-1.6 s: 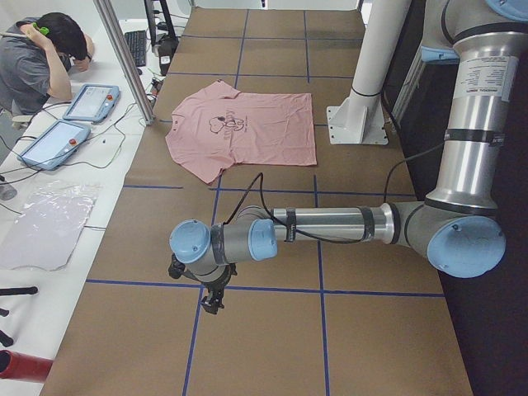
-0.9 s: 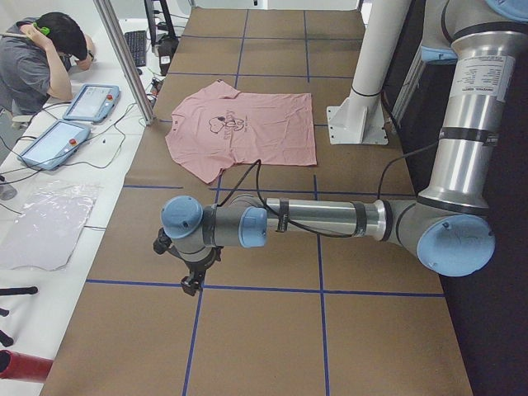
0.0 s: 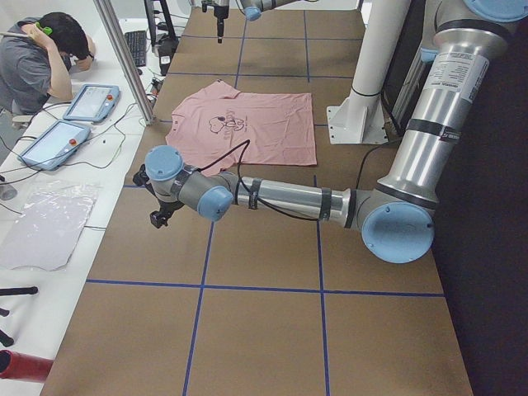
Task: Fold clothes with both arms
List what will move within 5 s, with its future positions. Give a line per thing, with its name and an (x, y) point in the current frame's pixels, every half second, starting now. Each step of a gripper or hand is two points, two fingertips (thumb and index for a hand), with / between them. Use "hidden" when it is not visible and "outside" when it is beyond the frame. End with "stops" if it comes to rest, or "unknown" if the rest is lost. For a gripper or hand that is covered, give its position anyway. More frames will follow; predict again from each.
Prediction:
hand on the left: (35, 26)/(29, 25) (38, 26)/(31, 25) (40, 26)/(33, 25) (40, 25)/(33, 24) (40, 25)/(33, 24) (40, 25)/(34, 24) (40, 24)/(35, 23) (40, 24)/(35, 23) (41, 24)/(36, 23) (43, 24)/(38, 23) (45, 24)/(40, 22)
robot's left gripper: (166, 224)/(188, 205) (170, 209)/(186, 190) (172, 202)/(185, 182) (172, 201)/(185, 181) (172, 201)/(186, 181) (173, 201)/(186, 181) (172, 200)/(186, 180) (172, 197)/(184, 177) stops
robot's right gripper: (221, 43)/(220, 36) (217, 75)/(218, 67) (218, 83)/(218, 74) (219, 86)/(220, 77) (220, 86)/(221, 80) (219, 86)/(219, 81) (218, 85)/(218, 80) (217, 83)/(217, 83) (212, 82)/(212, 82) (207, 92)/(207, 92) (205, 100)/(205, 99)

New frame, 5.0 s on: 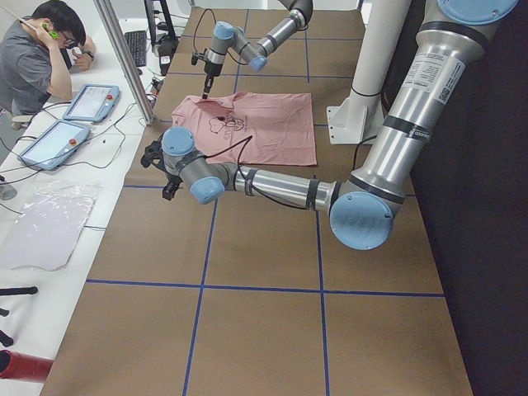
hand on the left: (45, 24)/(40, 22) (43, 23)/(39, 23) (41, 23)/(37, 23) (39, 22)/(36, 23) (38, 22)/(35, 23) (40, 23)/(38, 23) (45, 25)/(45, 24) (50, 27)/(53, 25) (51, 28)/(55, 26) (53, 29)/(57, 27) (55, 29)/(60, 27)
robot's left gripper: (172, 195)/(184, 176) (172, 188)/(183, 168) (190, 179)/(195, 160) (207, 182)/(209, 166) (209, 188)/(210, 172) (209, 187)/(210, 175) (210, 183)/(210, 179) (209, 166)/(209, 166) (213, 145)/(213, 145) (209, 135)/(209, 135) (208, 131)/(208, 131)
robot's right gripper: (205, 100)/(205, 99) (210, 105)/(211, 98) (220, 89)/(224, 80) (225, 71)/(228, 63) stops

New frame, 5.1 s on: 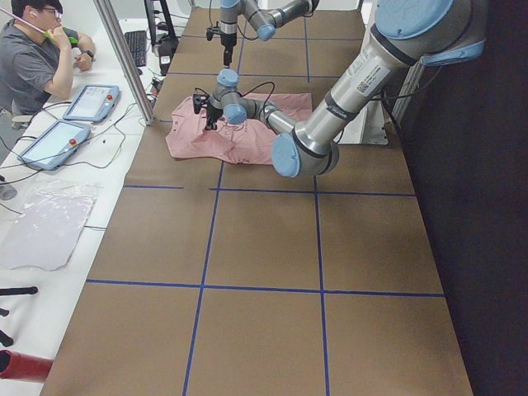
robot's left gripper: (208, 130)/(208, 129) (210, 135)/(209, 126) (214, 132)/(212, 116) (228, 136)/(227, 120) (240, 138)/(240, 122) (242, 139)/(241, 123) (242, 139)/(241, 122) (242, 139)/(241, 122) (242, 138)/(242, 121) (242, 138)/(242, 121) (255, 148)/(253, 131)
robot's right gripper: (228, 72)/(230, 64) (229, 73)/(231, 65) (234, 74)/(236, 66) (260, 77)/(262, 69) (289, 88)/(292, 79) (302, 96)/(305, 87) (304, 99)/(306, 89) (307, 99)/(309, 89) (308, 98)/(309, 93) (309, 95)/(309, 95) (308, 92)/(308, 92)

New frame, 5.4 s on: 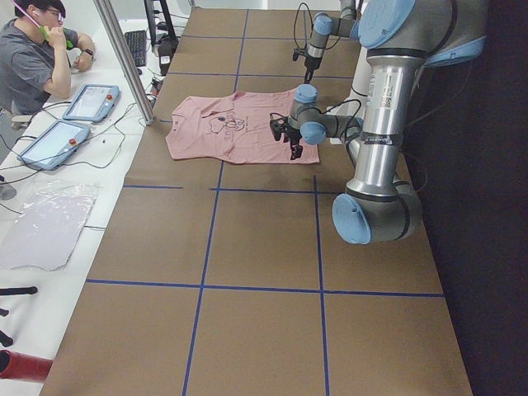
pink t-shirt: (243, 127) (243, 127) (243, 127) (243, 127) (243, 127) (243, 126) (246, 124) (254, 124) (262, 124) (260, 125) (252, 125)
robot's left gripper: (290, 158)/(284, 142) (316, 164)/(307, 150) (318, 164)/(310, 151) (318, 167)/(310, 155) (316, 166)/(311, 158) (315, 160)/(315, 160) (318, 147)/(318, 147) (327, 126)/(327, 126) (337, 119)/(337, 119) (301, 122)/(301, 122) (258, 130)/(258, 130)
robot's right gripper: (305, 91)/(305, 91) (304, 90)/(304, 90) (303, 90)/(303, 90) (303, 90)/(303, 90) (303, 89)/(303, 89) (303, 88)/(303, 88) (308, 82)/(308, 82) (327, 70)/(327, 70) (328, 67)/(328, 67) (284, 73)/(284, 73) (245, 71)/(245, 71)

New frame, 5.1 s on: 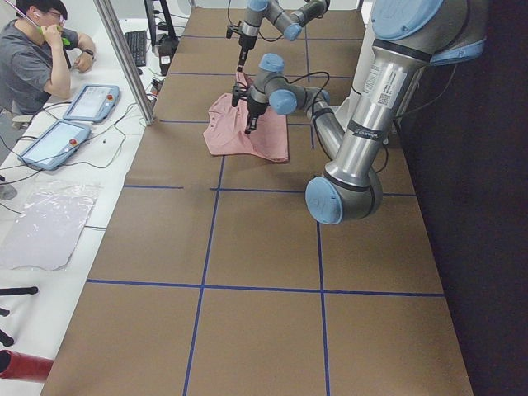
pink t-shirt: (249, 125) (242, 129) (240, 130) (239, 130) (239, 130) (239, 130) (239, 130) (239, 130) (239, 130) (247, 125) (259, 118)
robot's left gripper: (244, 134)/(244, 134) (215, 156)/(215, 156) (211, 157)/(211, 157) (211, 153)/(211, 152) (211, 153)/(211, 146) (213, 151)/(213, 134) (218, 143)/(217, 125) (218, 140)/(218, 123) (219, 139)/(218, 122) stops
robot's right gripper: (239, 72)/(239, 72) (227, 80)/(227, 80) (219, 85)/(219, 85) (217, 86)/(217, 86) (217, 88)/(218, 85) (230, 91)/(234, 83) (258, 90)/(262, 83) (270, 96)/(273, 88) (273, 98)/(275, 91) (274, 96)/(274, 95) (284, 88)/(284, 88)

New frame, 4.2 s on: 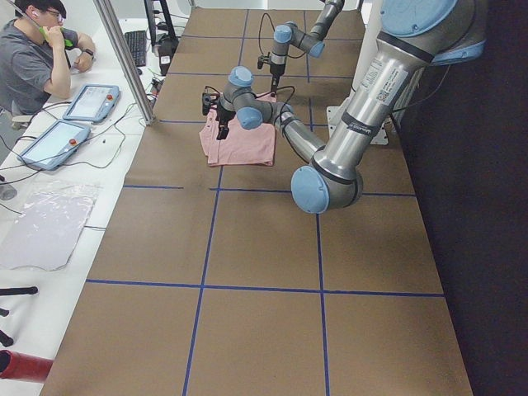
pink t-shirt: (239, 130) (252, 122) (264, 115) (277, 110) (285, 108) (285, 108) (285, 108) (285, 108) (284, 108) (283, 109) (277, 111)
robot's left gripper: (219, 139)/(218, 122) (219, 138)/(218, 121) (220, 134)/(220, 117) (225, 134)/(225, 117) (234, 134)/(233, 117) (271, 141)/(265, 127) (290, 144)/(281, 131) (294, 147)/(286, 136) (292, 148)/(287, 140) (288, 144)/(288, 144) (274, 140)/(273, 140)
robot's right gripper: (273, 97)/(274, 93) (274, 94)/(274, 94) (296, 84)/(296, 84) (332, 84)/(332, 84) (324, 87)/(325, 81) (297, 80)/(300, 73) (290, 77)/(293, 71) stops

